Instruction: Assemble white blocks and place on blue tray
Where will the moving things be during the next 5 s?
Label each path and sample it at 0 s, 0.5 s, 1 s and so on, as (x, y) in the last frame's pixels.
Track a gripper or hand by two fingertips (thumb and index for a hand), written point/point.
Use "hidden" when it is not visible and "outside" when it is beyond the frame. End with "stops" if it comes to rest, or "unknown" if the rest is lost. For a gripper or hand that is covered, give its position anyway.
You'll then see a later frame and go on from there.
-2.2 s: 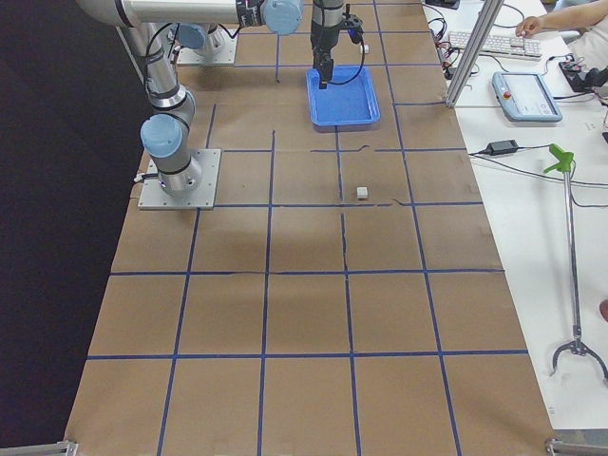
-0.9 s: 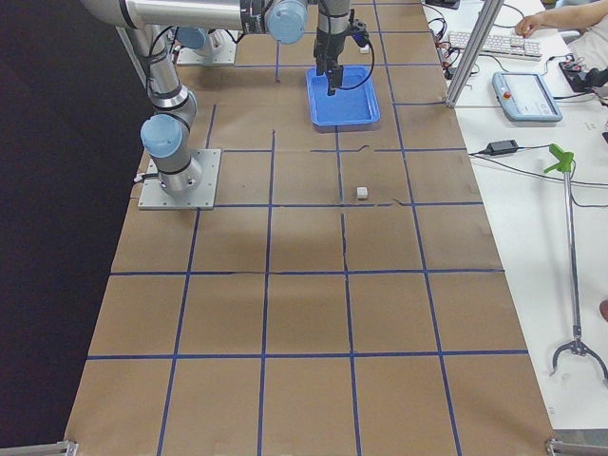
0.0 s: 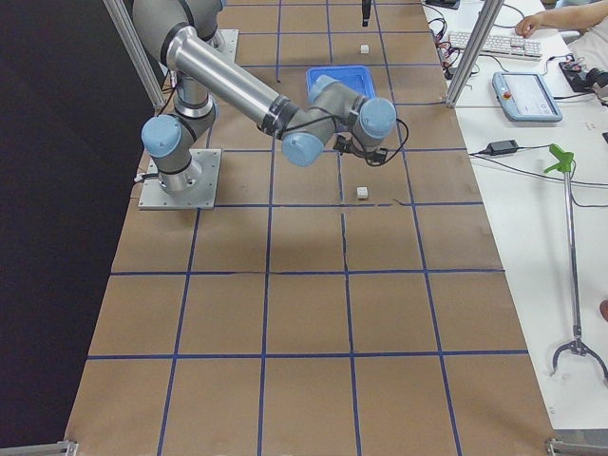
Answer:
white block: (365, 48) (365, 48) (365, 48) (365, 48) (365, 46) (365, 44) (354, 60) (341, 79) (337, 88) (334, 93) (334, 93)
robot's left gripper: (364, 14)/(364, 25) (364, 34)/(365, 45) (366, 42)/(366, 53) (365, 48)/(365, 54) (368, 44)/(368, 48) (364, 53)/(359, 57) (350, 73)/(342, 75) (342, 84)/(334, 84) (339, 90)/(331, 89) (338, 93)/(330, 93) (345, 88)/(328, 88)
robot's right gripper: (343, 152)/(370, 161) (350, 177)/(376, 178) (348, 188)/(374, 187) (348, 190)/(372, 188) (351, 190)/(369, 188) (357, 190)/(367, 189) (361, 181)/(371, 180) (358, 164)/(368, 164) stops

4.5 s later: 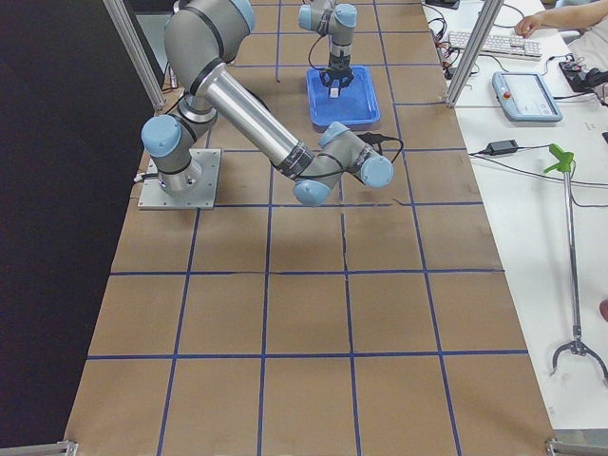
human hand: (522, 33)/(516, 34) (522, 33)/(516, 34) (522, 33)/(516, 34) (522, 33)/(516, 34) (522, 33)/(516, 34) (522, 33)/(516, 34) (523, 29)/(518, 31) (526, 23)/(521, 26) (528, 21)/(523, 24) (529, 17)/(524, 21) (529, 15)/(524, 19)
robot's left gripper: (338, 93)/(330, 93) (345, 89)/(328, 89) (342, 51)/(323, 51) (323, 7)/(303, 6) outside outside outside stops
robot's right gripper: (356, 163)/(366, 163) (355, 163)/(365, 163) (355, 159)/(365, 158) (352, 123)/(361, 122) (344, 97)/(353, 96) (339, 95)/(348, 94) (337, 96)/(345, 96) (332, 97)/(340, 97) stops

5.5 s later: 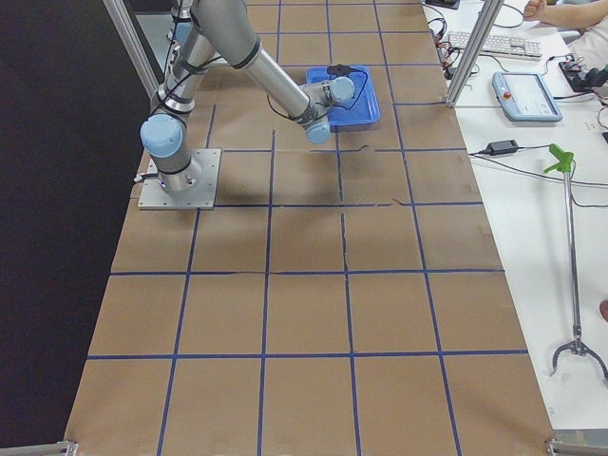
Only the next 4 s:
human hand: (529, 14)/(524, 18) (529, 13)/(524, 17) (529, 14)/(524, 18) (529, 17)/(524, 20) (527, 23)/(522, 25) (525, 29)/(520, 31) (523, 32)/(518, 33) stops
robot's right gripper: (330, 96)/(338, 96) (329, 95)/(338, 96) (327, 95)/(340, 95) (330, 91)/(351, 93) (338, 88)/(359, 96) (342, 94)/(360, 109) (332, 77)/(338, 97) (323, 63)/(322, 83) (323, 62)/(321, 81)

